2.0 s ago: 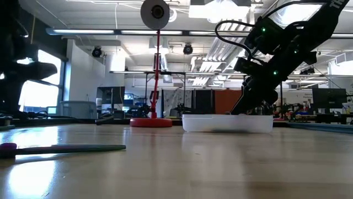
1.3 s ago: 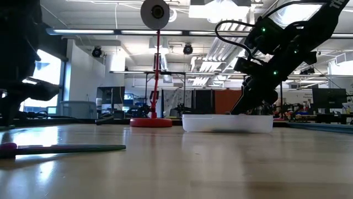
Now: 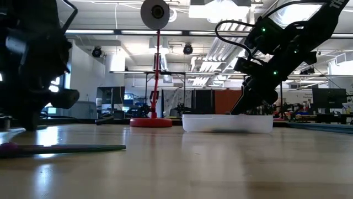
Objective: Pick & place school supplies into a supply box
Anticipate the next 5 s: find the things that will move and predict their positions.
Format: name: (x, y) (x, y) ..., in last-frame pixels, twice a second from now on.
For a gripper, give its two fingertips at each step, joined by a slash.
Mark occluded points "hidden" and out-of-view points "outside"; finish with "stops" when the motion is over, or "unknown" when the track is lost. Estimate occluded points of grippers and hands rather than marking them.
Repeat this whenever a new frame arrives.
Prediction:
dark pen: (28, 129) (77, 122) (131, 107) (176, 95) (200, 107) hidden hidden hidden hidden hidden hidden
robot's left gripper: (31, 130)/(36, 130) (88, 125)/(91, 124) (121, 114)/(124, 112) (173, 83)/(175, 80) (197, 104)/(199, 102) (200, 114)/(203, 113) (195, 116)/(201, 115) (178, 90)/(184, 87) (72, 56)/(73, 52) outside outside
robot's right gripper: (232, 114)/(232, 112) (232, 114)/(232, 112) (232, 114)/(232, 112) (232, 114)/(232, 112) (231, 113)/(231, 111) (230, 112)/(230, 110) (230, 112)/(230, 110) (228, 108)/(229, 106) (229, 107)/(231, 104) (228, 108)/(229, 106) (227, 108)/(228, 106)

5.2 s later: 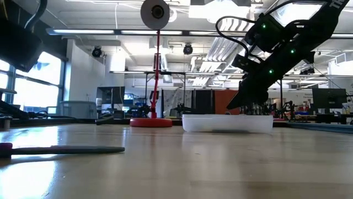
translucent supply box with gray lid: (228, 123) (228, 123) (228, 123) (229, 123) (229, 123) (222, 123) (219, 123) stops
purple-handled scissors: (41, 150) (43, 147) (100, 133) (157, 119) (214, 105) (213, 117) (214, 126) stops
robot's left gripper: outside outside (82, 107)/(82, 107) (170, 89)/(170, 89) (194, 110)/(194, 110) (197, 112)/(198, 113) (190, 116)/(192, 117) (206, 107)/(209, 107) (227, 105)/(230, 106) (211, 82)/(211, 82) (179, 46)/(180, 46)
robot's right gripper: (227, 108)/(228, 106) (227, 108)/(228, 106) (222, 99)/(221, 99) (230, 26)/(226, 31) (229, 30)/(227, 35) (228, 41)/(227, 44) (228, 40)/(227, 44) (228, 40)/(227, 44) (233, 50)/(236, 52) (248, 62)/(249, 63) (246, 107)/(246, 107)

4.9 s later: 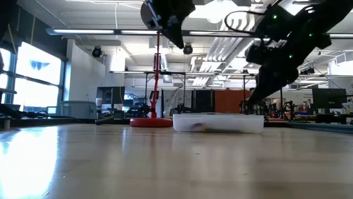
robot's left gripper: (184, 48)/(184, 48) (180, 48)/(181, 48) (181, 48)/(181, 48) (181, 47)/(181, 47) (181, 47)/(182, 47) (180, 47)/(181, 47) (180, 47)/(181, 47) (153, 51)/(153, 51) (108, 60)/(108, 60) (155, 89)/(155, 89) (179, 101)/(180, 101)
robot's right gripper: (248, 102)/(248, 102) (246, 114)/(246, 114) (245, 114)/(245, 114) (247, 115)/(247, 115) (245, 113)/(245, 113) (248, 116)/(248, 116) (243, 112)/(243, 112) (249, 93)/(249, 93) (260, 88)/(260, 88) (255, 85)/(255, 85) (242, 102)/(242, 102)

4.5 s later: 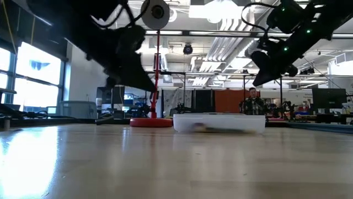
translucent supply box with gray lid: (220, 123) (220, 123) (220, 123) (216, 123) (208, 115) (202, 106) (198, 115) (198, 118) stops
purple-handled scissors: (214, 128) (214, 128) (214, 128) (210, 128) (203, 128) (198, 127) (197, 128) stops
robot's left gripper: (155, 89)/(155, 89) (179, 101)/(180, 101) (187, 115)/(187, 115) (183, 119)/(183, 119) (182, 119)/(182, 119) (181, 119)/(181, 119) (179, 122)/(180, 122) (185, 94)/(185, 94) (170, 106)/(170, 106) (168, 90)/(168, 90) (110, 30)/(110, 30)
robot's right gripper: (255, 85)/(255, 85) (242, 102)/(242, 102) (228, 115)/(228, 115) (222, 116)/(222, 116) (214, 102)/(214, 102) (206, 82)/(206, 82) (208, 85)/(208, 85) (213, 88)/(213, 88) (217, 106)/(217, 106) (217, 85)/(217, 85) (254, 40)/(254, 40)

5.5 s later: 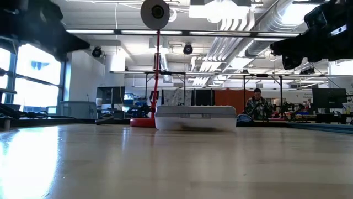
robot's left gripper: (90, 43)/(89, 42) (97, 60)/(97, 59) (96, 66)/(95, 65) stops
robot's right gripper: (272, 46)/(272, 46) (264, 58)/(264, 58) stops

